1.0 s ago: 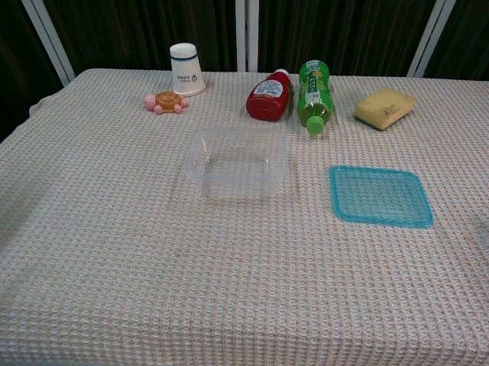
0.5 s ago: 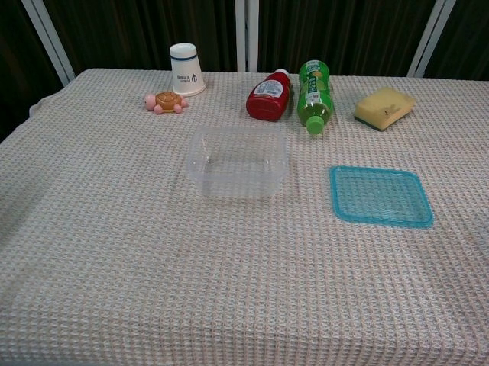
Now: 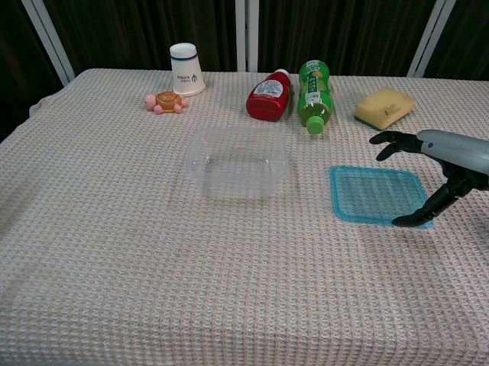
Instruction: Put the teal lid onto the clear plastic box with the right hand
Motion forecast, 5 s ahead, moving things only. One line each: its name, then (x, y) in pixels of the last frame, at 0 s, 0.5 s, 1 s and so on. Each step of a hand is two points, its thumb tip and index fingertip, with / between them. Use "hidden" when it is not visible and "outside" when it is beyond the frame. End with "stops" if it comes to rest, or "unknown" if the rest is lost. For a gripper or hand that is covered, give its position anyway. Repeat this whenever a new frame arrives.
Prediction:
teal lid: (380, 196) (380, 197) (377, 178) (307, 135) (238, 143) (232, 147) (234, 152) (243, 151) stops
right robot hand: (393, 223)/(370, 142) (378, 225)/(358, 149) (372, 207)/(352, 131) (303, 164)/(278, 87) (230, 170)/(213, 99) (221, 174)/(211, 104) (222, 178)/(212, 110) (231, 178)/(223, 109) (233, 180)/(223, 111) (233, 183)/(219, 110) (234, 182)/(214, 111)

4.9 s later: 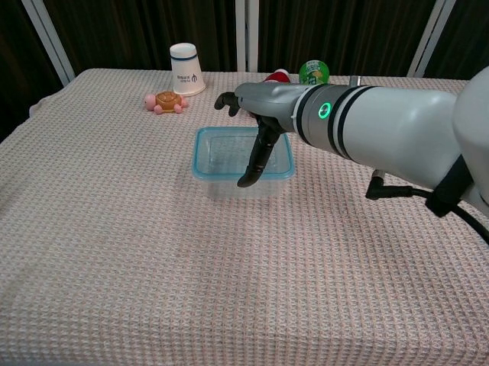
right robot hand: (238, 185)/(216, 108) (219, 171)/(205, 122) (213, 172)/(201, 120) (212, 169)/(201, 120) (213, 164)/(203, 120) (214, 172)/(199, 124) (238, 199)/(211, 136) (231, 217)/(199, 153) (230, 221)/(198, 156) (245, 199)/(216, 133) (271, 204)/(244, 141)

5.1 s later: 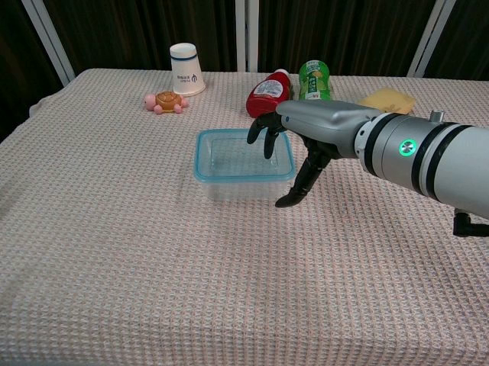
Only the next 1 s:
right robot hand: (276, 205)/(250, 143) (285, 183)/(259, 117) (449, 120)/(441, 12)

